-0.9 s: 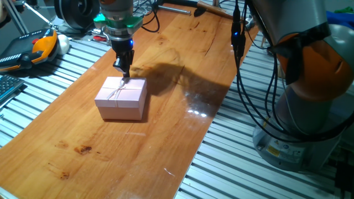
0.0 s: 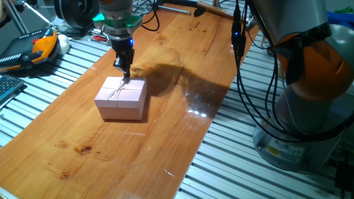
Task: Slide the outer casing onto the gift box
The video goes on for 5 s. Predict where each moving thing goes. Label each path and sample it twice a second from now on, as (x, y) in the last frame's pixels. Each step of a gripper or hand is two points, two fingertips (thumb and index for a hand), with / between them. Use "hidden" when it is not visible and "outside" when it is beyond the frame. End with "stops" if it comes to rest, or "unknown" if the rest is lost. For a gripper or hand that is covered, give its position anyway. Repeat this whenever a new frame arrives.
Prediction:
human hand: (11, 7)/(14, 2) (11, 7)/(14, 2) (11, 7)/(14, 2) (11, 8)/(14, 3) (11, 7)/(14, 2) (11, 7)/(14, 2) (11, 7)/(14, 2) (12, 7)/(15, 2) (17, 8)/(19, 2) (19, 9)/(21, 2) (22, 11)/(24, 3)

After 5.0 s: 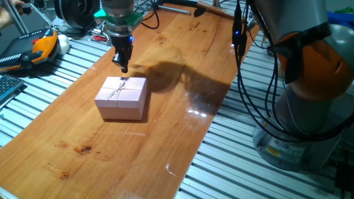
human hand: (22, 11)/(24, 3) (21, 12)/(23, 4) (23, 11)/(25, 4) (20, 12)/(23, 6) (19, 13)/(21, 7) (17, 13)/(20, 6) (17, 10)/(20, 4) (12, 7)/(15, 2) outside outside outside
gripper: (124, 71)/(124, 71) (123, 72)/(123, 72) (126, 69)/(126, 69) (123, 75)/(123, 75) (121, 78)/(121, 78) (120, 78)/(120, 78) (120, 76)/(120, 76) (120, 66)/(120, 66) (124, 53)/(124, 53) (127, 40)/(127, 40) (125, 39)/(125, 39)

